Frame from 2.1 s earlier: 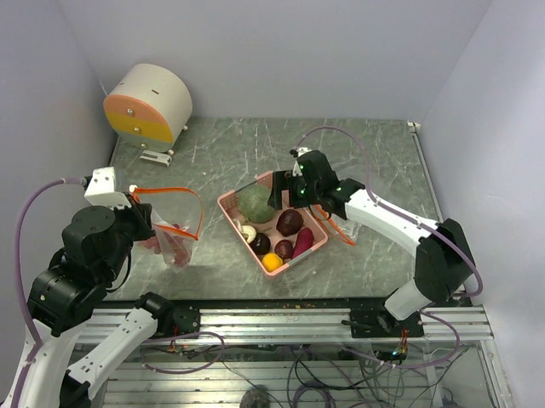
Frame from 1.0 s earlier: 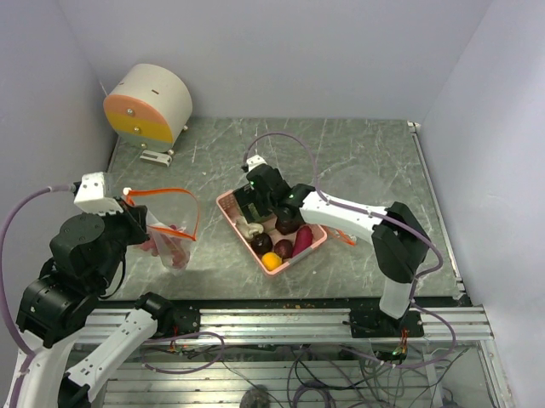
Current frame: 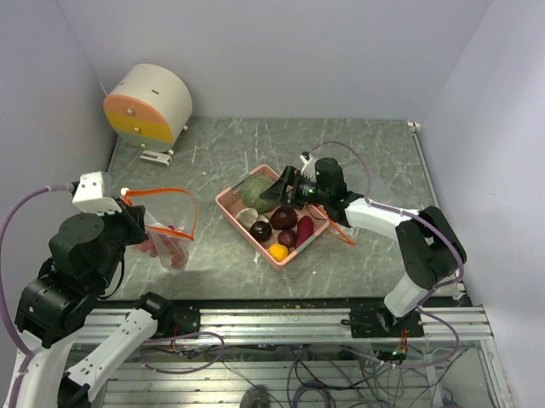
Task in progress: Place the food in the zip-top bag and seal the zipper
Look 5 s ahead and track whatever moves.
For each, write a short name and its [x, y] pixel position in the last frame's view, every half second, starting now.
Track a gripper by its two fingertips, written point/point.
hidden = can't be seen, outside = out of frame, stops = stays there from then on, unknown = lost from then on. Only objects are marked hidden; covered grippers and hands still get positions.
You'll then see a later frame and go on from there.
white mushroom: [250, 218] [249, 218] [248, 218] [248, 217] [250, 211] [253, 205] [269, 214] [283, 223] [288, 225] [290, 223] [290, 220]
robot's right gripper: [261, 196]/[274, 201] [249, 199]/[266, 196] [251, 222]/[266, 220] [244, 223]/[258, 221] [254, 222]/[255, 221] [256, 207]/[257, 207] [280, 214]/[282, 214] [275, 215]/[303, 213] [247, 205]/[275, 194] [256, 191]/[280, 184] [255, 198]/[271, 199]

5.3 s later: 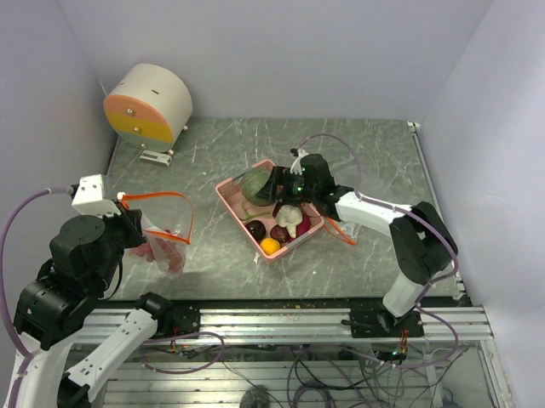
clear zip-top bag with orange zipper: [161, 230] [160, 230] [158, 229] [157, 231] [156, 232] [155, 232] [153, 233] [151, 235] [151, 235] [152, 235] [158, 235]
green netted melon: [260, 186] [260, 187] [260, 187] [258, 186] [256, 184] [257, 184] [257, 185] [257, 186] [256, 185] [252, 191] [250, 195]
robot's left gripper: [139, 210]/[139, 210] [137, 210]/[137, 210] [135, 210]/[135, 210] [134, 212]/[134, 212] [134, 212]/[134, 212] [134, 212]/[134, 212] [129, 214]/[129, 214] [128, 216]/[128, 216] [127, 217]/[127, 217] [127, 217]/[127, 217] [134, 215]/[134, 215]
robot's right gripper: [257, 195]/[275, 197] [243, 181]/[271, 171] [251, 199]/[275, 183] [252, 198]/[273, 184] [262, 189]/[278, 192] [229, 189]/[250, 187] [221, 207]/[242, 208] [225, 205]/[235, 206] [234, 207]/[235, 207] [238, 192]/[239, 192] [245, 177]/[246, 177]

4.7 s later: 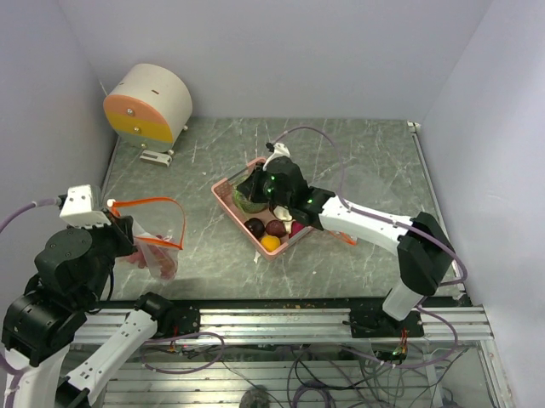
clear zip-top bag with orange zipper: [152, 235] [161, 234] [166, 234] [166, 234] [166, 233] [167, 233] [175, 229] [200, 223] [217, 220] stops
green netted melon: [250, 195] [250, 195] [253, 191] [251, 190] [250, 189] [250, 189] [250, 189] [262, 184] [276, 186] [253, 206] [241, 207]
bunch of red grapes: [152, 257] [161, 255] [166, 253] [166, 253] [166, 252] [167, 253] [173, 249] [193, 240] [209, 236] [211, 236] [216, 239]
robot's left gripper: [130, 216]/[130, 216] [140, 214]/[140, 214] [144, 213]/[144, 213] [145, 212]/[145, 212] [145, 212]/[145, 212] [146, 211]/[146, 211] [155, 207]/[155, 207] [189, 199]/[189, 199] [207, 196]/[207, 196] [207, 198]/[207, 198] [210, 202]/[210, 202]
robot's right gripper: [239, 187]/[240, 187] [248, 176]/[249, 176] [252, 177]/[269, 176] [247, 178]/[267, 171] [242, 185]/[261, 175] [241, 176]/[259, 166] [238, 174]/[246, 169] [256, 164]/[257, 163] [275, 160]/[276, 159] [251, 179]/[252, 178] [232, 182]/[233, 181]

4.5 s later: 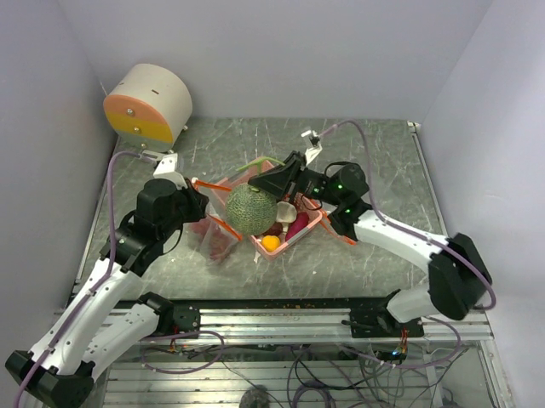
clear zip-top bag with orange zipper: [218, 220] [220, 222] [222, 223] [223, 222] [227, 219] [220, 227] [216, 238] [223, 232] [216, 237] [216, 238] [215, 245]
green netted melon: [251, 207] [240, 207] [234, 210] [233, 210] [232, 206] [230, 207] [231, 219] [236, 224] [232, 227] [225, 230] [217, 240]
bunch of red grapes: [211, 236] [216, 239] [219, 242] [216, 243] [223, 241] [218, 244] [213, 257] [214, 249] [205, 252] [208, 256] [207, 264]
robot's left gripper: [207, 198]/[207, 198] [210, 203]/[210, 203] [213, 210]/[213, 210] [215, 207]/[215, 207] [217, 216]/[217, 216] [221, 212]/[221, 212] [216, 211]/[216, 211] [223, 204]/[223, 204] [221, 215]/[221, 215] [224, 215]/[224, 215] [222, 208]/[222, 208]
robot's right gripper: [249, 180]/[249, 179] [232, 181]/[232, 180] [235, 182]/[236, 181] [237, 190]/[238, 189] [239, 179]/[240, 179] [235, 184]/[236, 183] [227, 203]/[228, 202] [229, 202]/[230, 201] [230, 199]/[231, 199] [219, 213]/[221, 213] [221, 223]/[223, 222]

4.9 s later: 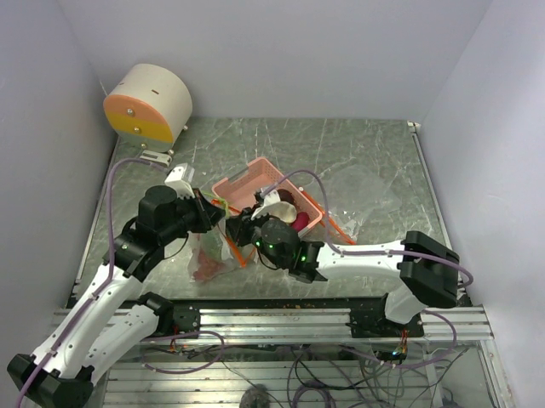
clear zip-top bag with orange zipper: [215, 247] [216, 242] [218, 238] [213, 228] [208, 218] [207, 213] [207, 212] [206, 224] [205, 236] stops
green netted melon: [216, 241] [221, 235] [225, 230] [218, 222] [208, 213] [204, 210] [202, 212] [201, 221] [201, 229] stops
bunch of red grapes: [206, 265] [208, 260] [210, 255] [209, 249] [207, 244] [217, 236] [228, 230] [221, 242] [214, 254] stops
robot's left gripper: [224, 211]/[224, 211] [217, 208]/[217, 208] [214, 204]/[214, 204] [202, 206]/[202, 206] [187, 197]/[188, 197] [202, 219]/[202, 219] [167, 205]/[167, 205] [186, 214]/[186, 214] stops
robot's right gripper: [223, 219]/[226, 218] [224, 227]/[238, 220] [246, 214]/[260, 210] [244, 217]/[244, 217] [219, 206]/[220, 206] [220, 216]/[221, 215] [223, 185]/[224, 185] [227, 226]/[233, 221] [205, 194]/[216, 184] [192, 205]/[201, 199] [188, 208]/[194, 204]

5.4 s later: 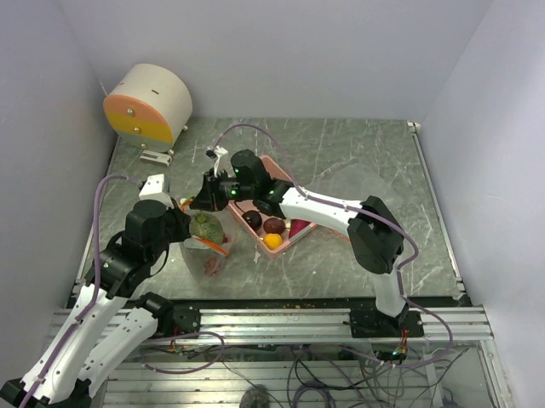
bunch of red grapes: [215, 257] [213, 257] [212, 258] [211, 258] [210, 260] [208, 261] [207, 261] [204, 259] stops
robot's right gripper: [191, 206]/[193, 204] [203, 203]/[207, 200] [197, 198]/[202, 192] [195, 207]/[202, 202] [204, 209]/[204, 208] [211, 224]/[212, 223] [196, 214]/[202, 210] [199, 212]/[210, 207] [204, 205]/[216, 201] [208, 205]/[212, 204] [219, 204]/[220, 203]

